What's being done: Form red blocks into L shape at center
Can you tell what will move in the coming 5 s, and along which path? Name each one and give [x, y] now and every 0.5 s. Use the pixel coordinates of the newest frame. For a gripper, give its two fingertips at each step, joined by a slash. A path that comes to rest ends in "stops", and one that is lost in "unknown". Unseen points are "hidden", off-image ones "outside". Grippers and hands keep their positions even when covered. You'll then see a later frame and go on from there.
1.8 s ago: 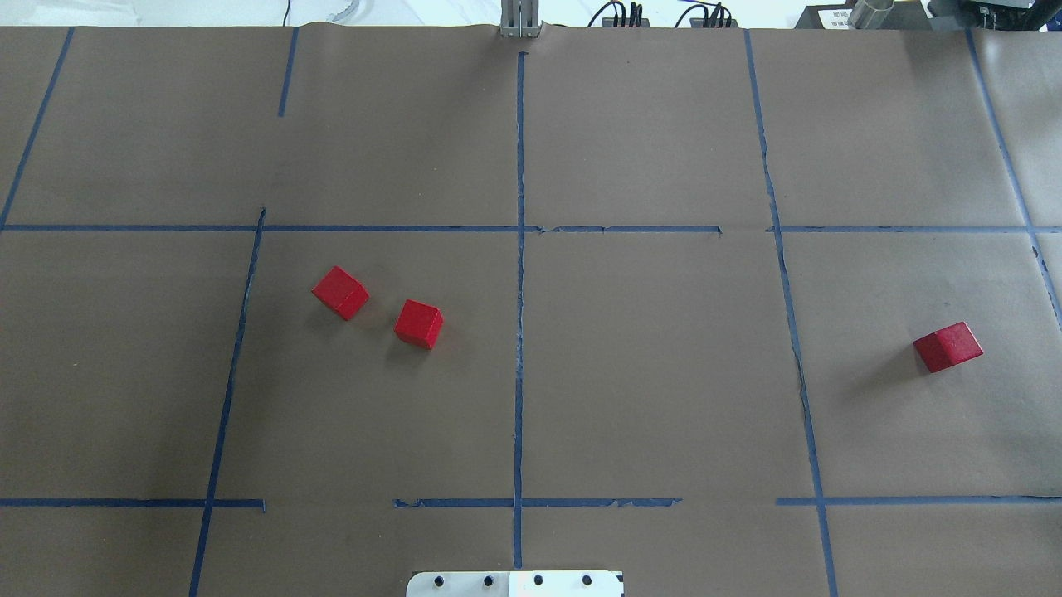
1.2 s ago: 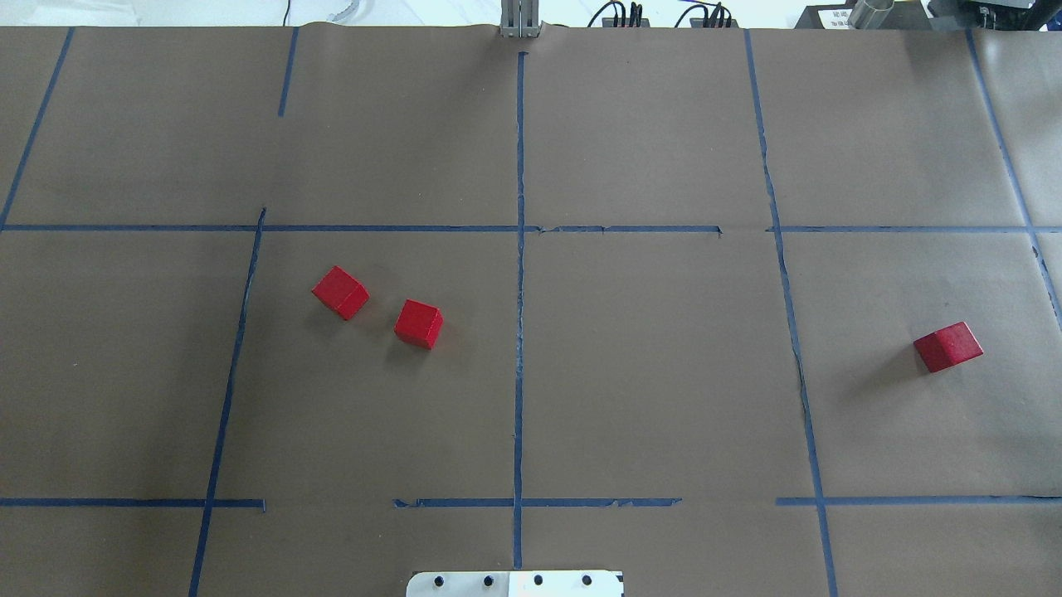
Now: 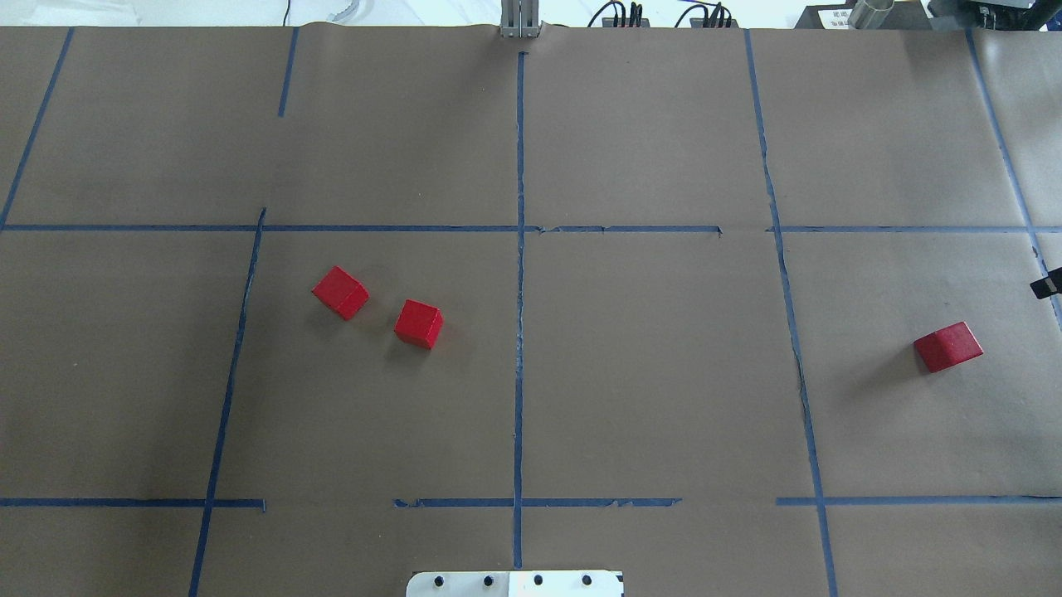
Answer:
red cube: [948, 347] [948, 347] [948, 347] [948, 347] [948, 347] [893, 327] [709, 340] [637, 350] [524, 348] stops
robot's right gripper: [1002, 305]/[1056, 285] [952, 326]/[1004, 302] [935, 340]/[988, 320] [931, 351]/[984, 333] [928, 354]/[973, 339] [878, 329]/[909, 319] [698, 338]/[733, 333] [572, 346]/[610, 345] [509, 347]/[546, 347] [505, 354]/[542, 354] [503, 357]/[539, 356]

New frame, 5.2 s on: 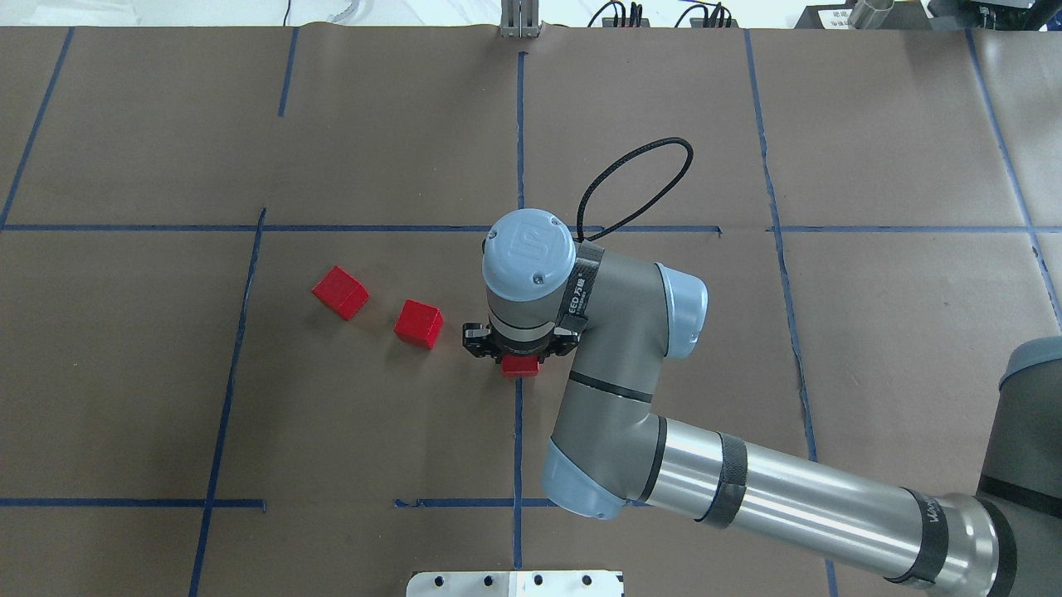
red cube: [418, 323] [418, 323] [418, 323] [418, 323] [418, 323] [418, 323] [418, 323] [418, 323] [418, 323] [446, 310] [486, 305]
robot's left gripper: outside outside outside [35, 248]/[90, 263] [246, 295]/[304, 310] [352, 320]/[413, 338] [376, 320]/[435, 338] [385, 311]/[443, 329] [407, 309]/[444, 321] [436, 296]/[469, 306] [480, 282]/[514, 288]
robot's right gripper: [503, 358]/[539, 357] [493, 358]/[548, 356] [482, 338]/[547, 337] [557, 282]/[625, 286] [696, 260]/[763, 259] [731, 265]/[797, 261] stops

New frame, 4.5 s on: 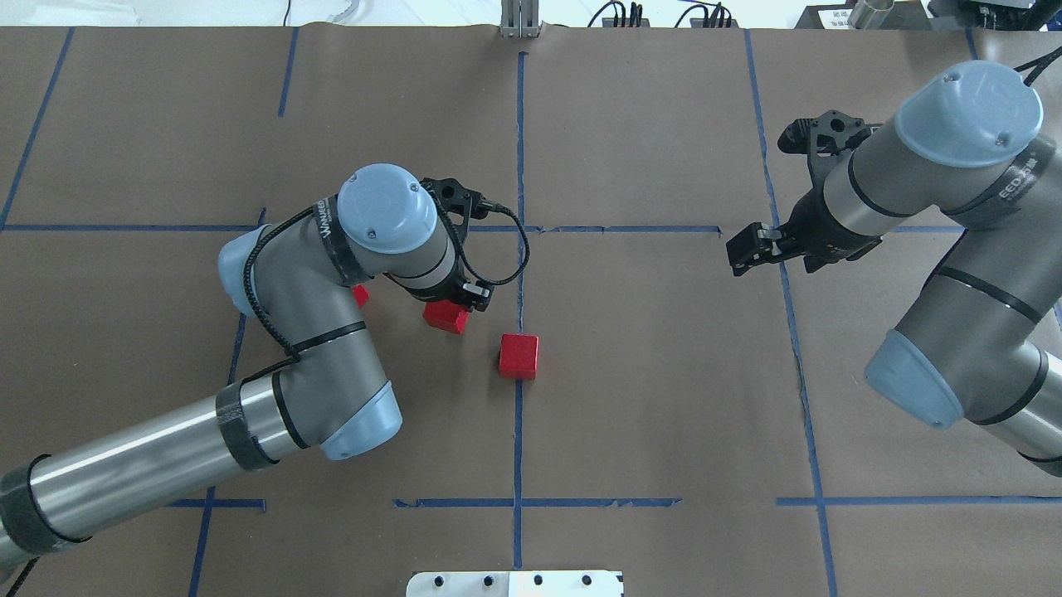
red cube: [446, 310] [486, 305] [512, 313] [519, 322] stops
robot's left gripper: [436, 296]/[469, 306] [480, 282]/[514, 288] [500, 307]/[535, 310] [505, 314]/[540, 317] [506, 319]/[542, 322] [496, 315]/[552, 319] [491, 295]/[552, 299] [403, 242]/[465, 253] [312, 227]/[367, 248] [310, 247]/[361, 268] [322, 267]/[371, 289]

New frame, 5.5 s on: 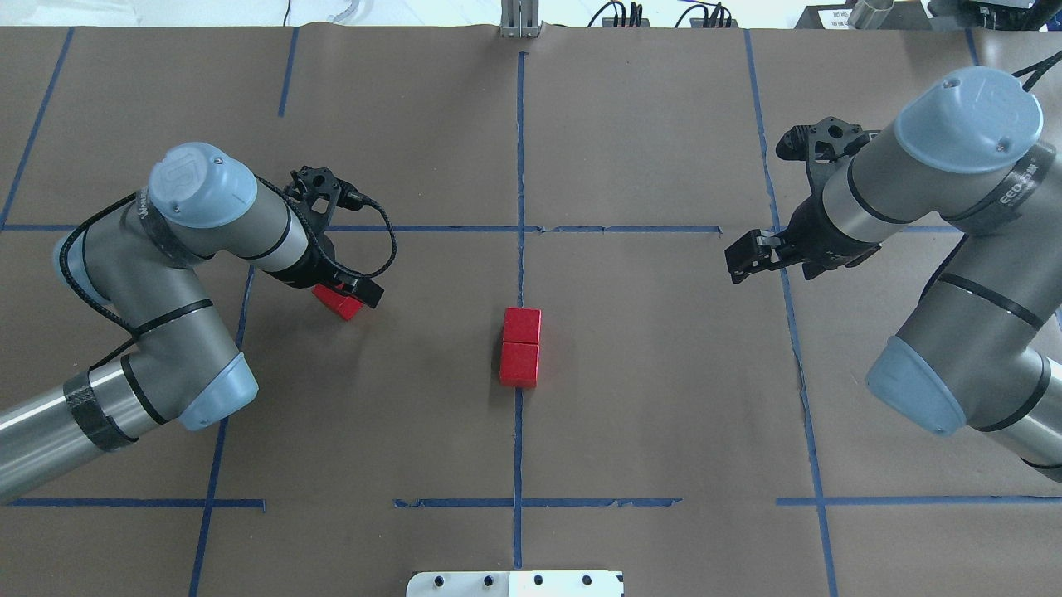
red cube: [340, 292] [343, 286] [357, 272] [410, 288] [450, 305] [448, 305] [450, 307] [467, 309] [476, 317] [479, 324] [480, 327]
robot's left gripper: [327, 279]/[375, 301] [334, 280]/[367, 296] [344, 260]/[378, 271] [383, 270]/[422, 261] [428, 310]/[456, 282] [433, 319]/[447, 283] [442, 324]/[446, 288] [458, 326]/[460, 290] [467, 335]/[468, 299] [471, 342]/[472, 306] [472, 343]/[473, 307]

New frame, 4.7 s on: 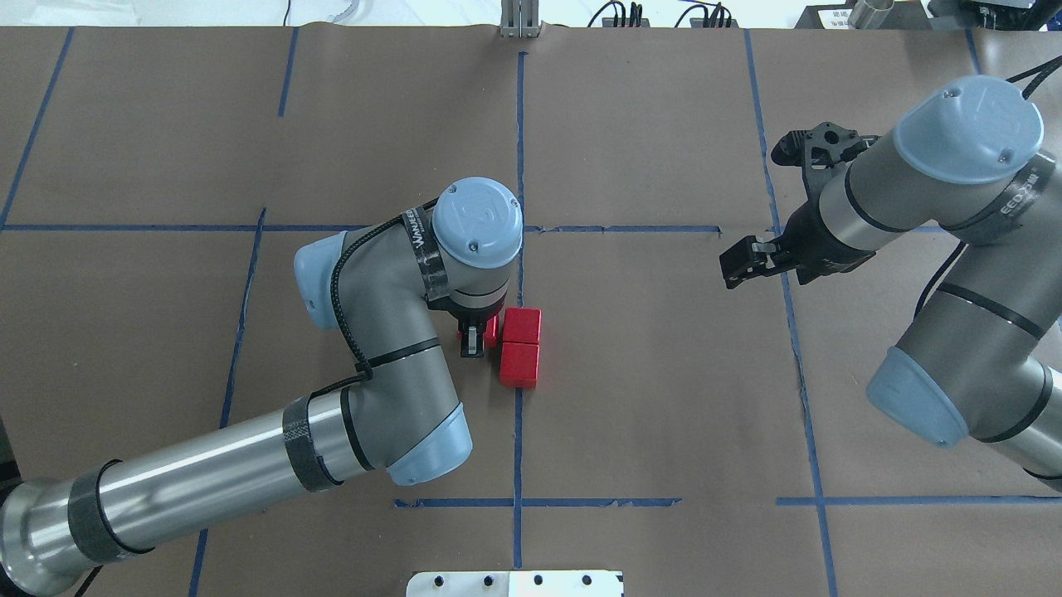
robot's left gripper: [473, 343]/[473, 306] [472, 343]/[472, 307] [475, 346]/[475, 310] [476, 349]/[476, 313] [477, 349]/[477, 313] [479, 348]/[479, 312] [481, 358]/[481, 299] [485, 345]/[494, 283] [415, 336]/[449, 274] [258, 332]/[323, 287] [69, 303]/[152, 285]
robot's right gripper: [729, 282]/[795, 278] [729, 283]/[795, 278] [729, 283]/[795, 278] [729, 283]/[795, 278] [729, 283]/[794, 279] [729, 284]/[794, 279] [728, 284]/[794, 280] [733, 284]/[799, 279] [795, 263]/[862, 264] [886, 234]/[955, 234] [1000, 246]/outside

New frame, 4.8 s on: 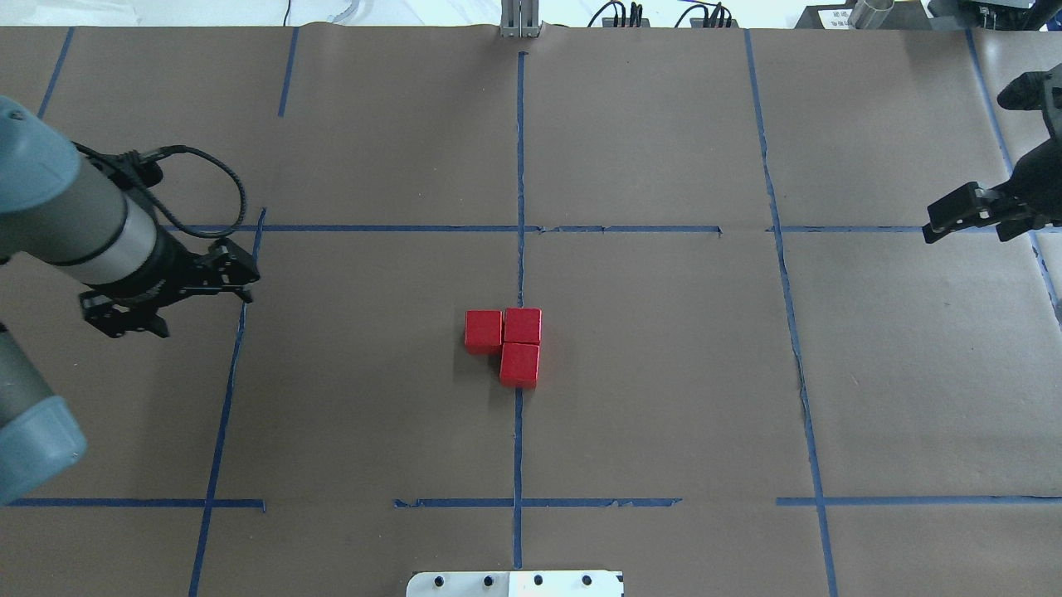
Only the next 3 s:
robot's left gripper: [128, 321]/[208, 295] outside/[42, 263] outside outside outside outside outside
robot's right gripper: [959, 241]/[1028, 236] outside outside outside outside outside outside

